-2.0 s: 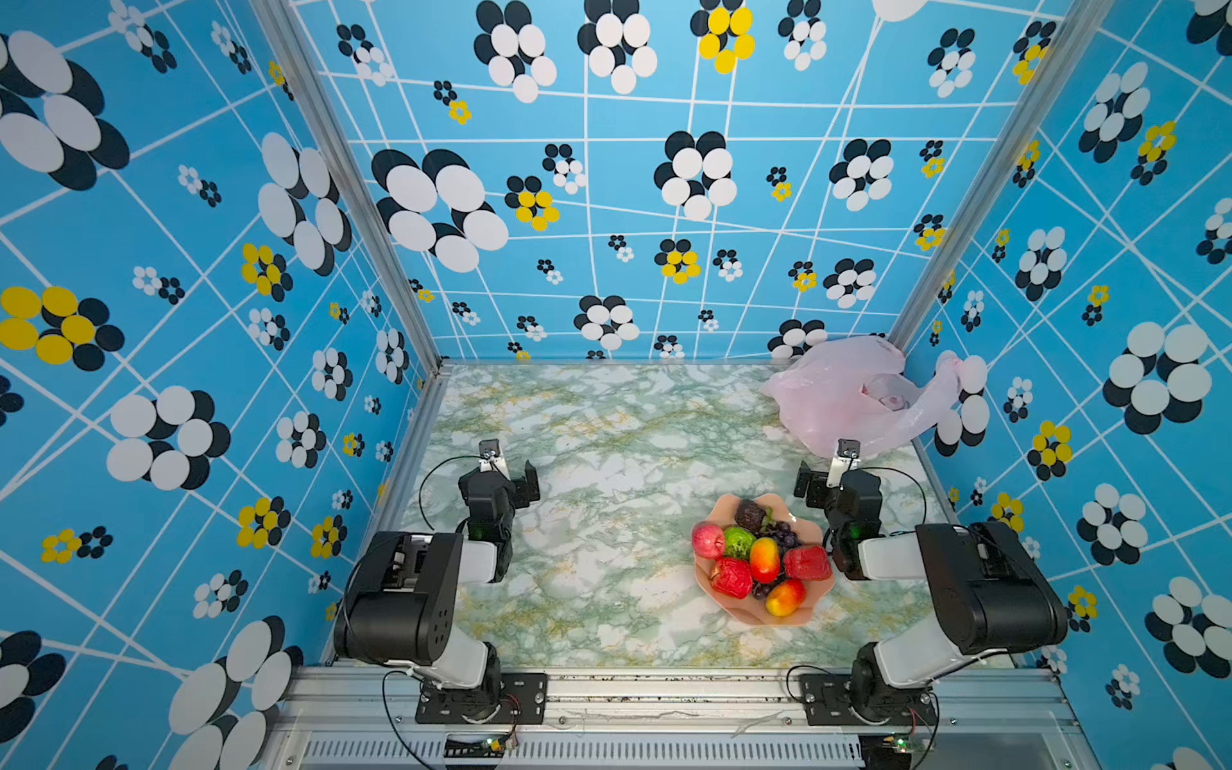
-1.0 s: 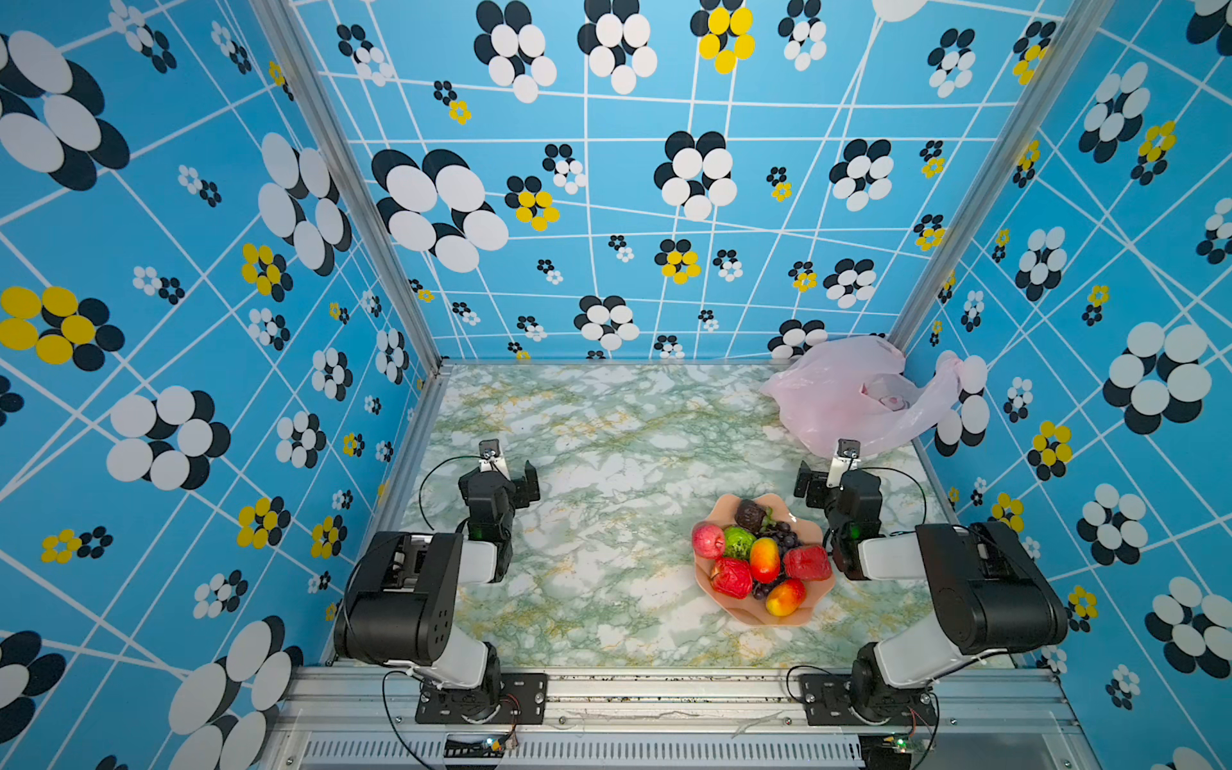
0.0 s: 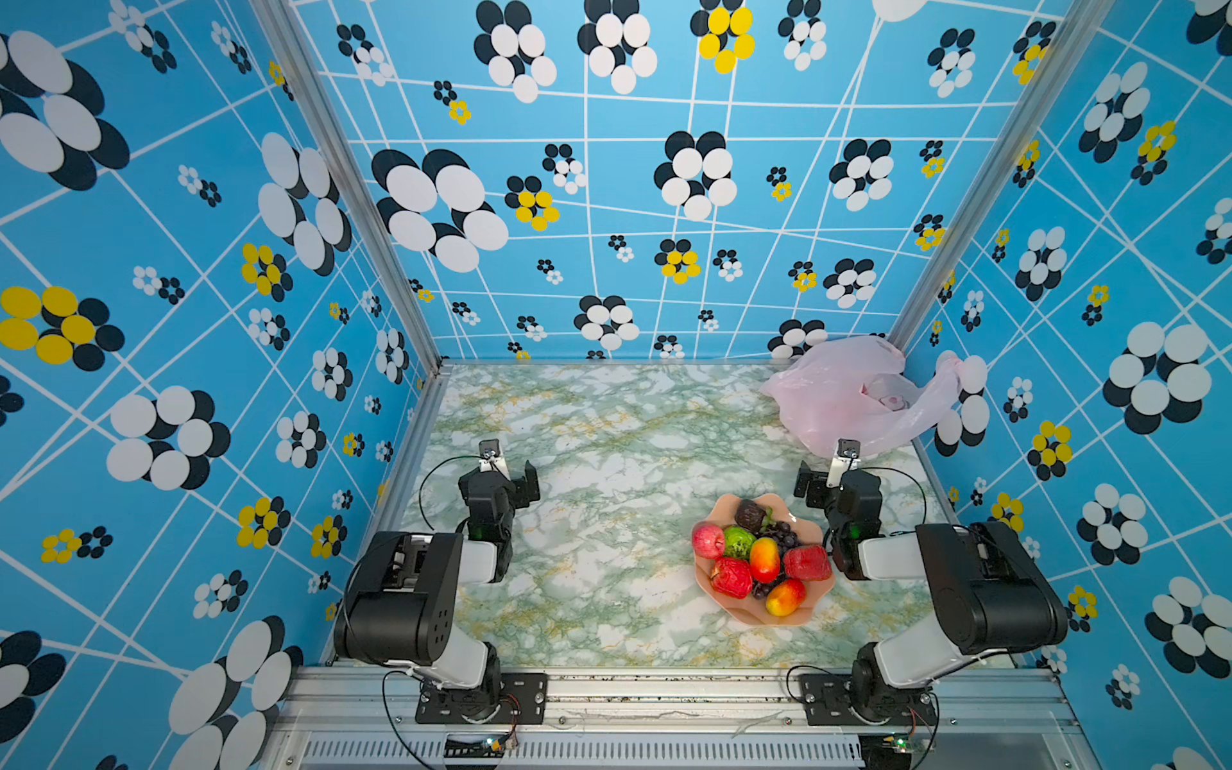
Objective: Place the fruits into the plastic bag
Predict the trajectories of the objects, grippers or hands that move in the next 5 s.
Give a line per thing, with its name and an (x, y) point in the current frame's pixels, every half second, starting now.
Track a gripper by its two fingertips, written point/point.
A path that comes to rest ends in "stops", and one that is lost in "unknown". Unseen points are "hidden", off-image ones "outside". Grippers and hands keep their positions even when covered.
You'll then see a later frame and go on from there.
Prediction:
peach scalloped fruit bowl: (762, 558) (762, 558) (762, 558) (762, 558) (762, 559) (758, 562) (757, 564) (750, 562) (742, 560) stops
red apple: (807, 562) (807, 562) (807, 562) (807, 562) (806, 561) (802, 558) (801, 556) (795, 554) (786, 551) stops
robot's left gripper: (478, 466)/(524, 462) (470, 455)/(518, 449) (484, 446)/(532, 432) (576, 498)/(616, 488) (581, 511)/(620, 499) (585, 514)/(624, 501) (590, 518)/(629, 505) (591, 518)/(630, 506) (592, 518)/(631, 506) (588, 521)/(628, 509) (581, 519)/(622, 511)
robot's right gripper: (804, 464)/(851, 469) (818, 447)/(867, 454) (846, 415)/(896, 439) (818, 507)/(860, 541) (796, 516)/(828, 553) (786, 509)/(813, 545) (804, 508)/(839, 542) (786, 518)/(813, 555) (769, 516)/(793, 553) (800, 494)/(828, 531) (845, 451)/(865, 492)

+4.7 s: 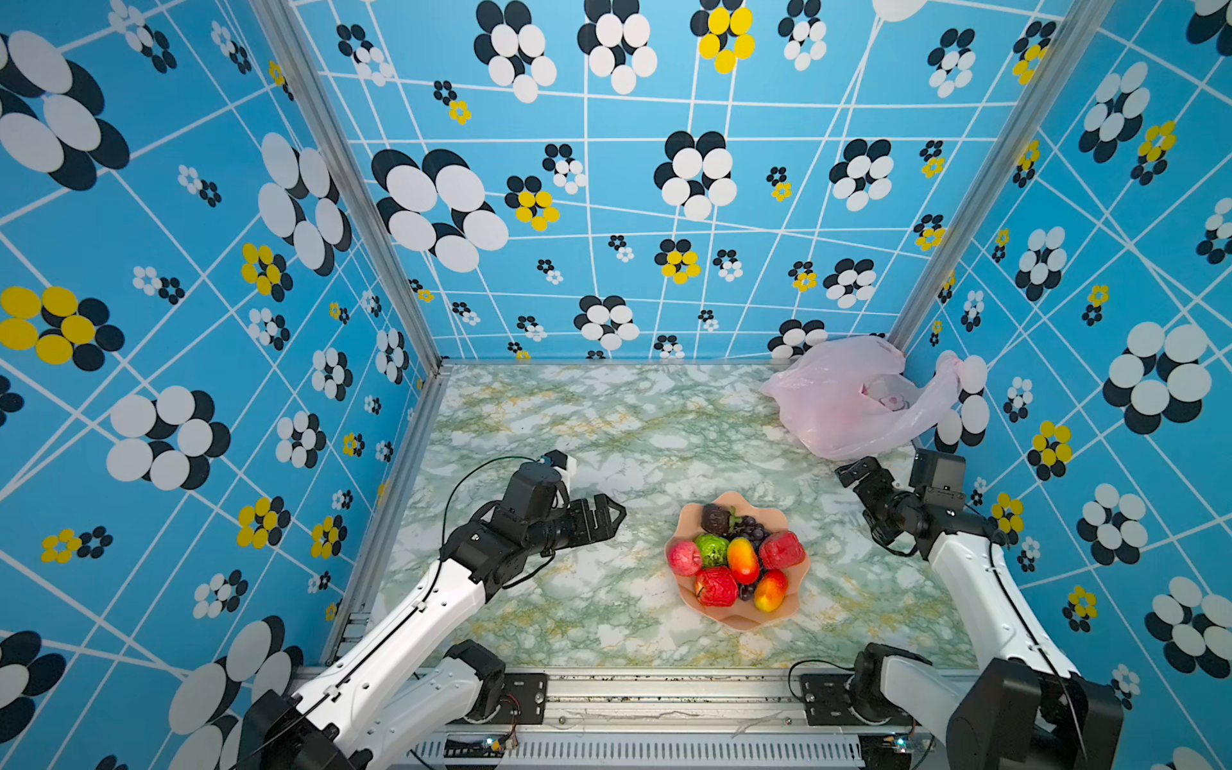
pink plastic bag: (853, 397) (851, 397) (844, 392) (807, 363) (711, 373) (680, 354) (686, 350) (674, 365) (644, 382) (633, 397) (648, 440)
robot's left gripper: (585, 520)/(626, 510) (574, 522)/(616, 514) (565, 522)/(608, 513) (565, 517)/(608, 507) (561, 508)/(603, 496) (534, 507)/(575, 493) (548, 487)/(585, 480) (555, 487)/(587, 473) (574, 480)/(581, 445) (571, 455)/(574, 418) (560, 398)/(569, 369)
robot's right gripper: (837, 472)/(863, 512) (839, 431)/(853, 470) (835, 436)/(840, 446) (813, 390)/(814, 390) (723, 350)/(724, 350) (724, 316)/(724, 316) (756, 311)/(756, 311) (737, 318)/(737, 318) (691, 360)/(691, 359) (679, 383)/(678, 383) (691, 411)/(691, 410)

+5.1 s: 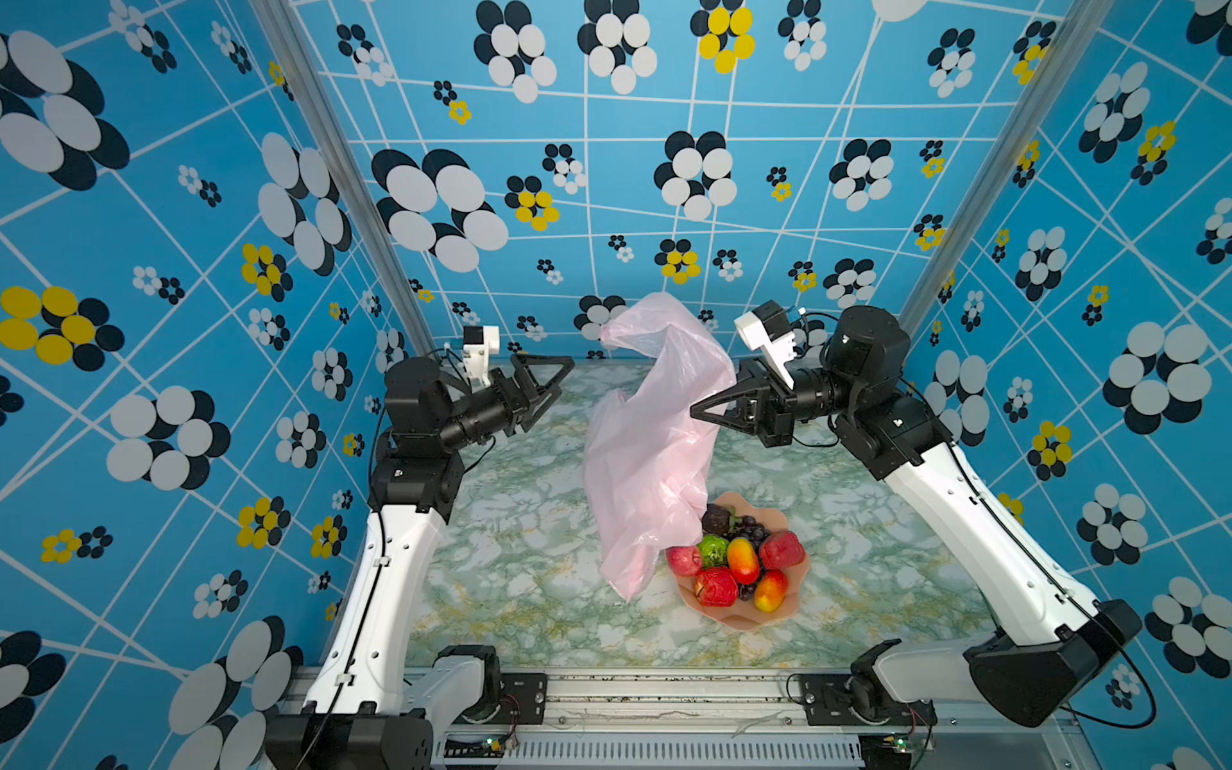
pink plastic bag: (651, 447) (635, 464) (616, 457) (616, 472) (629, 488) (625, 485) (622, 461) (619, 449) (616, 462) (620, 458) (632, 448)
robot's left gripper: (560, 389)/(573, 365) (599, 367)/(638, 415) (572, 324)/(620, 373) (563, 330)/(600, 368) (557, 346)/(603, 400) (597, 354)/(597, 355) (601, 334)/(601, 334) (635, 364)/(635, 364) (650, 394)/(650, 394) (655, 397)/(659, 403) (592, 403)/(638, 457)
robot's right gripper: (691, 412)/(690, 411) (675, 434)/(675, 433) (661, 444)/(661, 444) (657, 444)/(656, 443) (659, 452)/(659, 451) (663, 460)/(662, 457) (670, 436)/(694, 415) (664, 451)/(691, 415) (659, 424)/(690, 389) (660, 409)/(671, 389) (672, 388)/(672, 387)

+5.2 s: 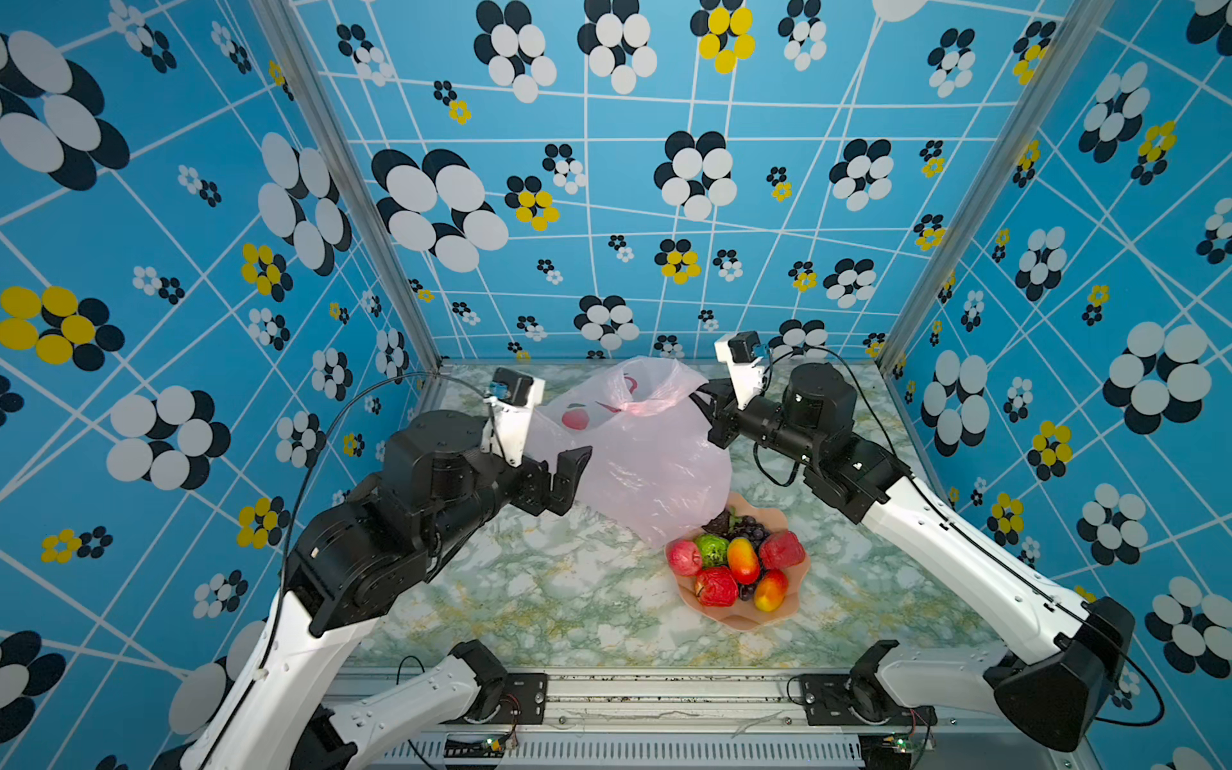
pink plastic bag: (637, 445) (653, 420) (631, 452) (631, 458) (635, 441) (615, 469) (597, 503) (609, 506) (637, 408) (687, 224) (661, 401)
robot's left gripper: (533, 427)/(594, 453) (502, 506)/(538, 471) (521, 460)/(532, 418) (535, 446)/(536, 440) (552, 394)/(552, 394) (589, 395)/(589, 395) (607, 407)/(607, 407) (609, 412)/(609, 411) (598, 378)/(599, 378) (640, 268)/(640, 268) (600, 470)/(600, 469)
robot's right gripper: (684, 386)/(685, 385) (704, 381)/(704, 380) (702, 428)/(702, 427) (698, 454)/(698, 453) (708, 481)/(735, 436) (717, 468)/(749, 431) (716, 476)/(758, 471) (732, 487)/(735, 487) (717, 396)/(717, 397) (801, 239)/(802, 238) (705, 448)/(705, 448)

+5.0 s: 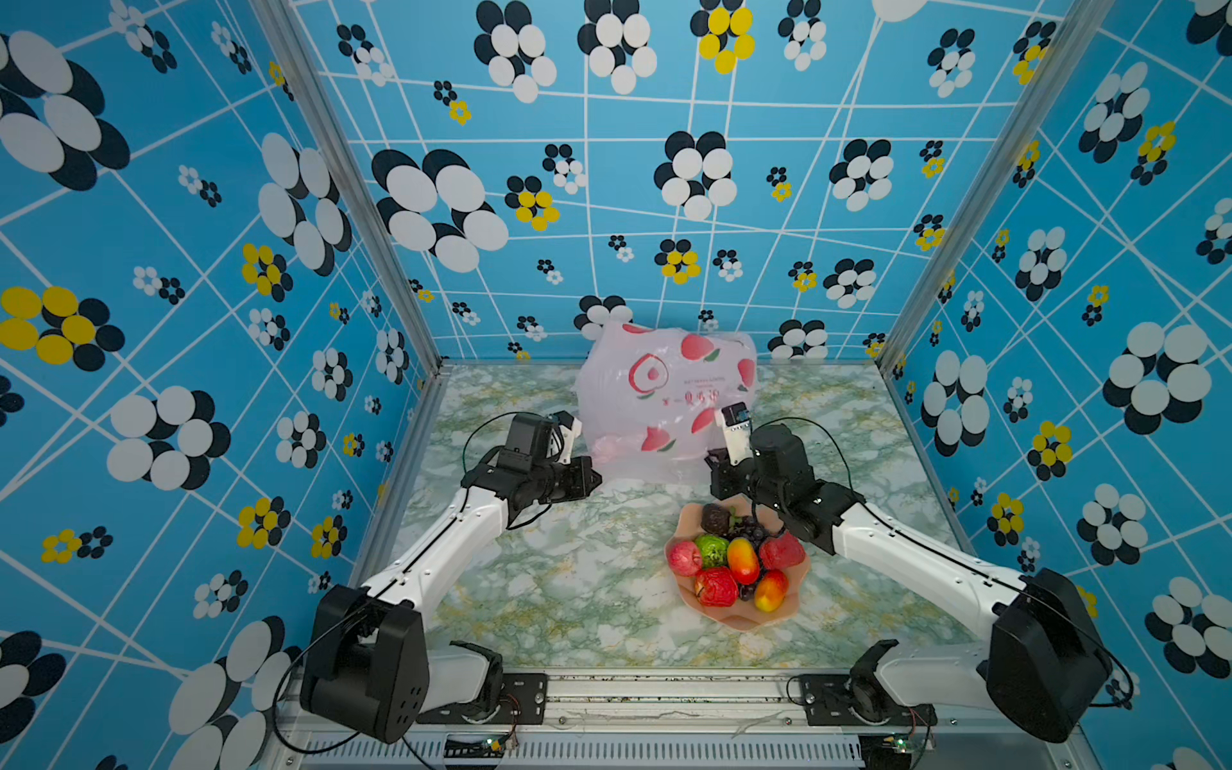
pink plastic bag: (662, 400) (637, 416) (603, 413) (591, 412) (594, 413) (595, 416) (598, 425) stops
robot's left gripper: (600, 475)/(600, 475) (594, 430)/(594, 430) (576, 460)/(576, 460) (574, 479)/(574, 479) (579, 490)/(579, 490) (590, 488)/(590, 488) (599, 494)/(599, 494) (600, 496)/(600, 496) (600, 495)/(600, 495) (605, 498)/(605, 498) (606, 503)/(606, 503)
robot's right gripper: (704, 454)/(705, 454) (701, 408)/(702, 407) (677, 398)/(677, 398) (680, 401)/(680, 401) (689, 409)/(693, 408) (687, 411)/(692, 411) (679, 421)/(713, 417) (707, 432)/(747, 425) (741, 452)/(785, 450) (743, 509)/(791, 511) (760, 535)/(813, 535)

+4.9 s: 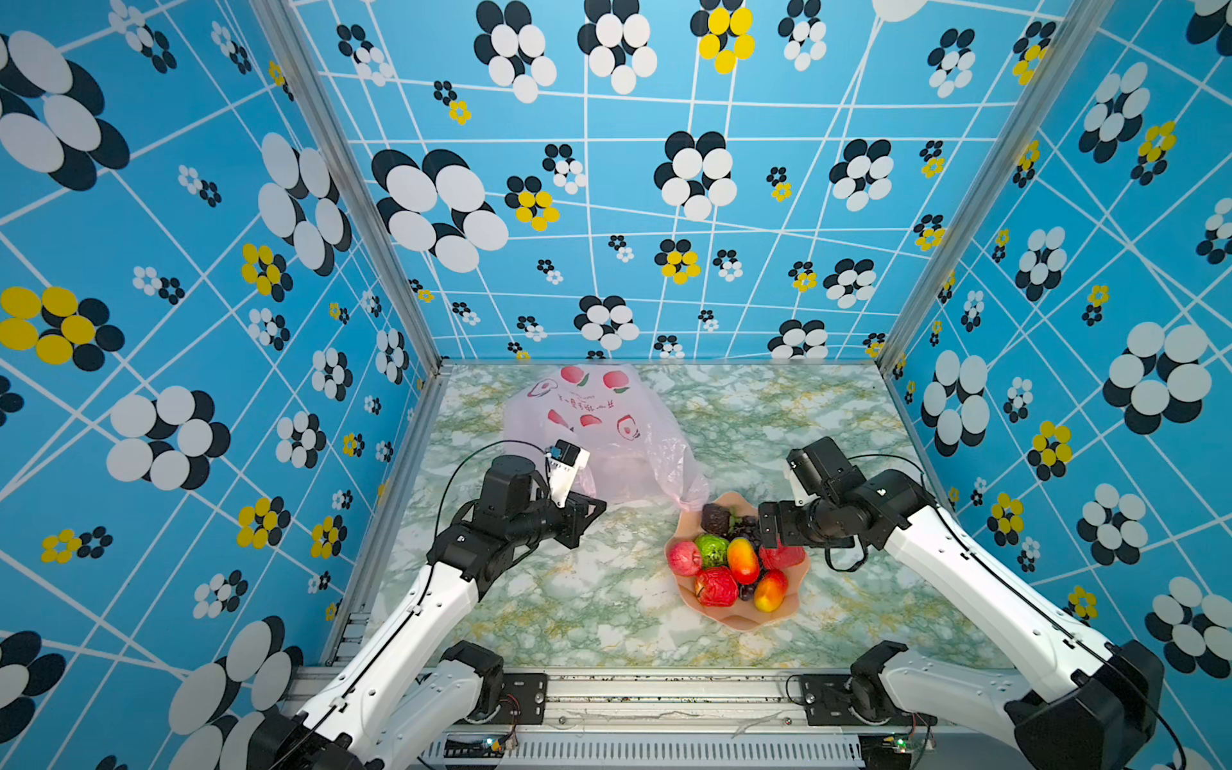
robot's right gripper: (759, 532)/(811, 532) (763, 547)/(814, 544) (765, 553)/(809, 552) (762, 551)/(790, 550) (754, 551)/(802, 549) (748, 545)/(796, 542) (748, 545)/(795, 543) (752, 546)/(794, 544) (760, 547)/(790, 546) (761, 543)/(787, 544) (765, 517)/(790, 519)

